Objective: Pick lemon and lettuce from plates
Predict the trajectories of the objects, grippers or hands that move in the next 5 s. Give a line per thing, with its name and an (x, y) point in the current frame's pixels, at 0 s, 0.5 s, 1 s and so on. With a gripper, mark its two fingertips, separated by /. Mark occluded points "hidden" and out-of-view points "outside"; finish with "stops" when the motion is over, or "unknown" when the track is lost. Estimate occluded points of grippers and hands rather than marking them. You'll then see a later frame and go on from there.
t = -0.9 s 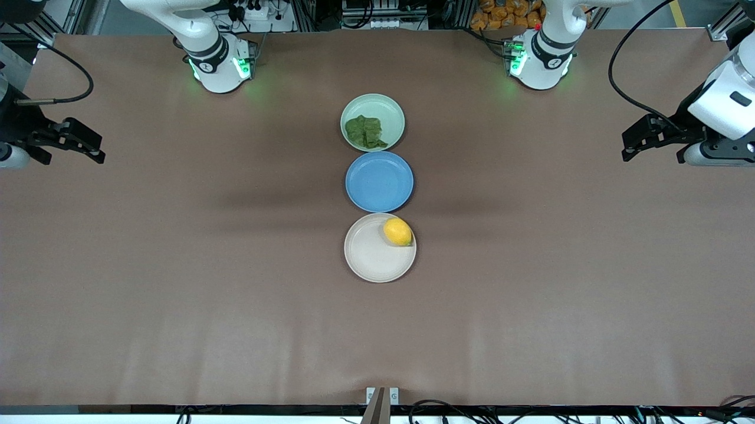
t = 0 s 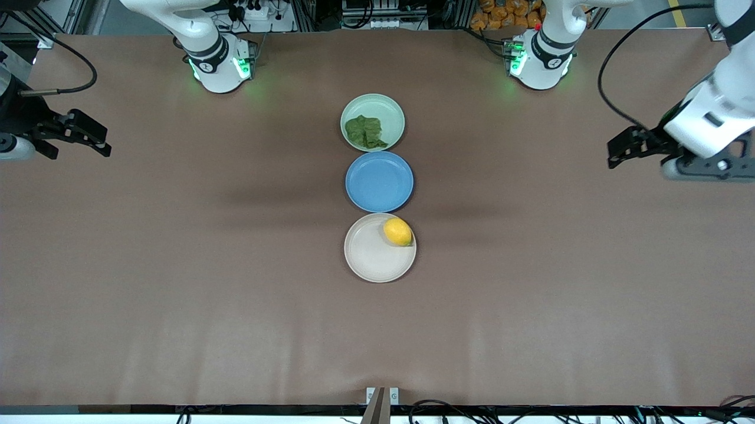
yellow lemon: (398, 232) (398, 232) (398, 232) (398, 232) (398, 232) (398, 232) (397, 234) (409, 235) (477, 239) (518, 239) (558, 238)
green lettuce leaf: (366, 132) (366, 132) (366, 132) (366, 132) (366, 132) (366, 132) (366, 132) (366, 132) (368, 134) (334, 160) (298, 187)
robot's left gripper: (611, 165)/(659, 167) (536, 194)/(576, 199) (458, 213)/(494, 209) (418, 230)/(448, 215) (392, 239)/(417, 220) (382, 238)/(405, 219) (384, 238)/(401, 225) (393, 239)/(411, 226) (464, 240)/(486, 230) (533, 245)/(558, 239) (570, 238)/(593, 238)
robot's right gripper: (58, 154)/(107, 152) (81, 153)/(129, 148) (165, 160)/(208, 157) (257, 148)/(294, 149) (314, 124)/(347, 128) (345, 112)/(375, 115) (351, 123)/(379, 127) (353, 124)/(380, 128) (364, 129)/(374, 131) (368, 136)/(369, 136) (321, 163)/(322, 163)

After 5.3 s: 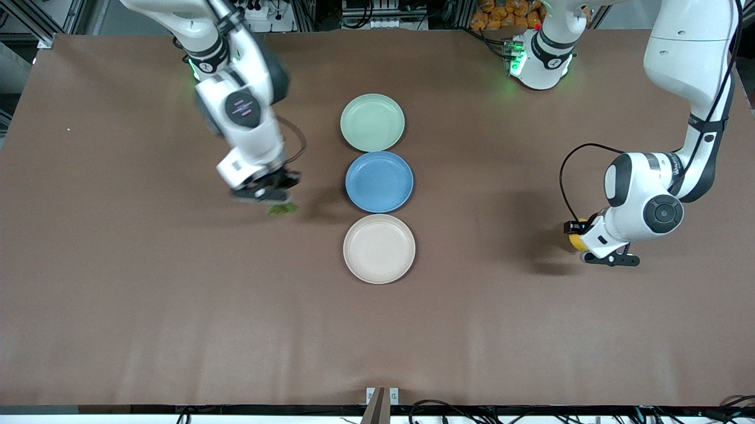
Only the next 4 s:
green lettuce leaf: (280, 201) (221, 223) (201, 233) stops
robot's left gripper: (569, 231)/(593, 232) (566, 233)/(599, 236) (571, 223)/(608, 225) (591, 201)/(635, 203) (618, 178)/(667, 181) (619, 181)/(669, 184) (619, 180)/(669, 184) (616, 175)/(665, 178) (614, 167)/(663, 170)
robot's right gripper: (277, 190)/(278, 190) (210, 213)/(211, 213) (179, 221)/(195, 223) (139, 213)/(175, 220) (104, 184)/(147, 192) (64, 155)/(112, 158) (47, 145)/(96, 145) (49, 141)/(98, 139) (44, 133)/(94, 130)

